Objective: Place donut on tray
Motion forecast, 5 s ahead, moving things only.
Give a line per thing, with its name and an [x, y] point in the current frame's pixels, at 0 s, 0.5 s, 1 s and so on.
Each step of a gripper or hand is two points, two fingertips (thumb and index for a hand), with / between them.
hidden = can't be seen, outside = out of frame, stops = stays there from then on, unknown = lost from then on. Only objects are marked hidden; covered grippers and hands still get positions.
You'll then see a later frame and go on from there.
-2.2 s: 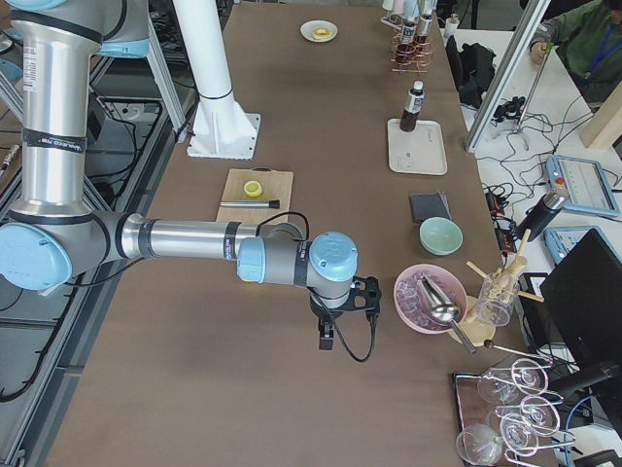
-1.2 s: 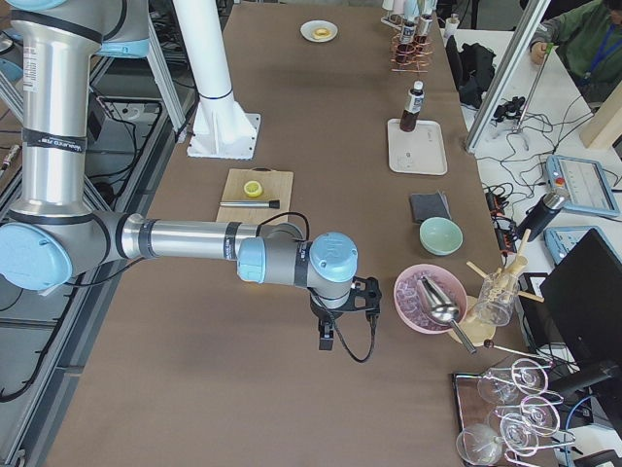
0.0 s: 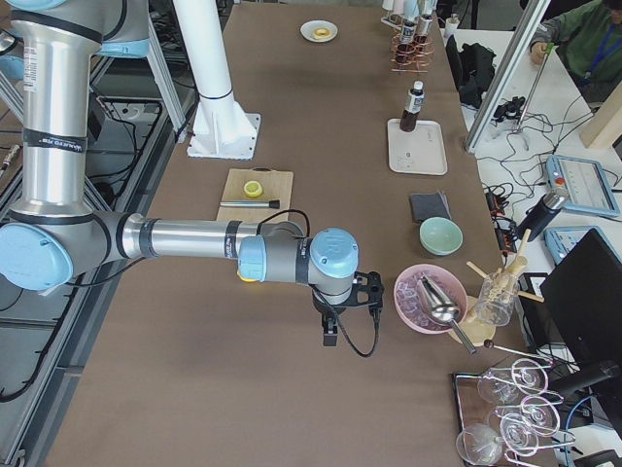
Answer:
white plate: [319, 31] [319, 31] [319, 31] [318, 31] [317, 31] [315, 31] [318, 33] [327, 33] [339, 38] [347, 54] [352, 77]
glazed donut: [322, 32] [322, 32] [322, 32] [320, 32] [317, 33] [314, 33] [316, 35] [326, 36] [337, 41] [346, 57] [352, 81]
robot's left gripper: outside outside outside/[347, 3] [336, 10]/[332, 16] [324, 19]/[321, 24] [320, 24]/[318, 26] [320, 25]/[320, 25] [330, 23]/[330, 23] [341, 26]/[340, 26] [344, 43]/[344, 43] [348, 71]/[348, 72]
robot's right gripper: [330, 300]/[331, 335] [335, 287]/[339, 322] [337, 281]/[341, 316] [344, 273]/[345, 306] [343, 274]/[345, 306] [342, 274]/[344, 306] [342, 274]/[344, 306] [342, 274]/[344, 306] [346, 266]/[346, 298] [356, 228]/[352, 257] [355, 183]/[347, 208]

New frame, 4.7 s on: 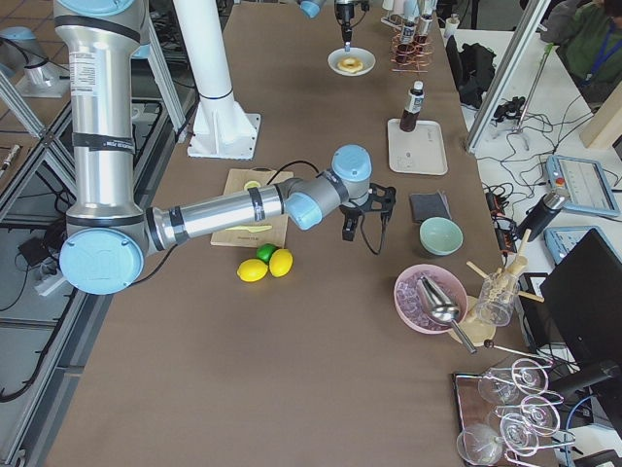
white plate: [351, 61] [354, 92] [343, 113] [337, 124] [335, 126] [336, 125] [336, 124] [337, 123] [337, 123] [361, 128] [399, 135]
glazed donut: [350, 64] [353, 96] [342, 119] [336, 129] [334, 131] [335, 130] [336, 128] [337, 127] [338, 126] [361, 131] [399, 139]
human hand: outside outside outside outside outside [604, 10]/[597, 17] [607, 7]/[606, 14] [609, 5]/[615, 12] [610, 3]/[619, 9] [610, 4]/[614, 10] [610, 5]/[605, 13]
robot's left gripper: [347, 54]/[347, 54] [345, 83]/[345, 83] [331, 100]/[332, 101] [323, 111]/[323, 111] [322, 112]/[322, 113] [322, 112]/[322, 113] [321, 112]/[322, 112] [321, 111]/[322, 112] [318, 99]/[322, 104] [325, 74]/[327, 81] [332, 63]/[332, 70]
robot's right gripper: [357, 206]/[350, 233] [351, 165]/[340, 188] [335, 135]/[322, 156] [327, 124]/[312, 142] [321, 128]/[308, 141] [319, 131]/[310, 139] [318, 132]/[310, 139] [314, 134]/[314, 134] [315, 134]/[314, 135] [329, 138]/[328, 138] [375, 145]/[374, 145]

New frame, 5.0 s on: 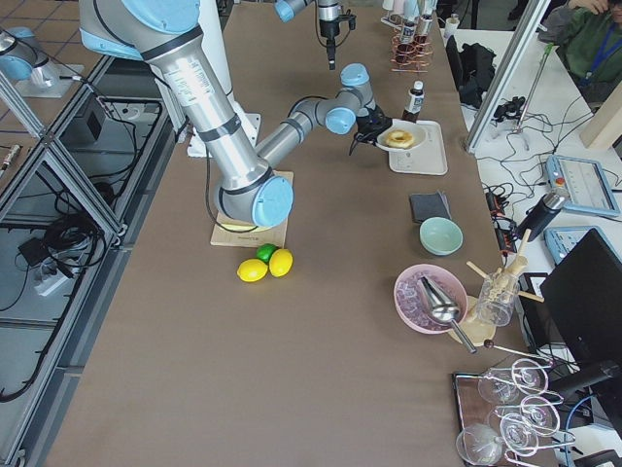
white plate: [399, 135] [407, 139] [414, 144] [421, 148] stops
glazed donut: [399, 139] [407, 143] [414, 148] [421, 152] stops
robot's left gripper: [332, 62]/[332, 70] [334, 60]/[334, 68] [334, 60]/[334, 68] [335, 60]/[335, 68] [338, 56]/[336, 64] [348, 36]/[344, 44] [360, 9]/[354, 17] outside/[354, 3] outside/[349, 3] stops
robot's right gripper: [375, 145]/[375, 145] [399, 150]/[398, 151] [403, 150]/[401, 151] [410, 141]/[395, 154] [399, 164]/[385, 182] [377, 216]/[368, 241] [349, 289]/[347, 322] [325, 329]/[328, 368] [315, 340]/[316, 379] stops

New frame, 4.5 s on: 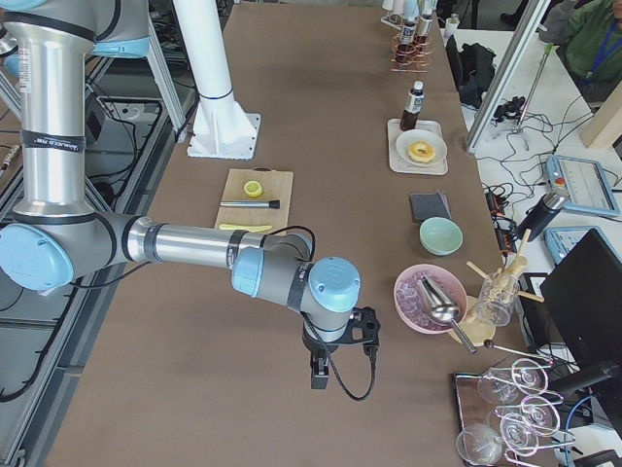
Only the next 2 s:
human hand: outside outside outside [567, 40]/[559, 42] [561, 51]/[552, 56]

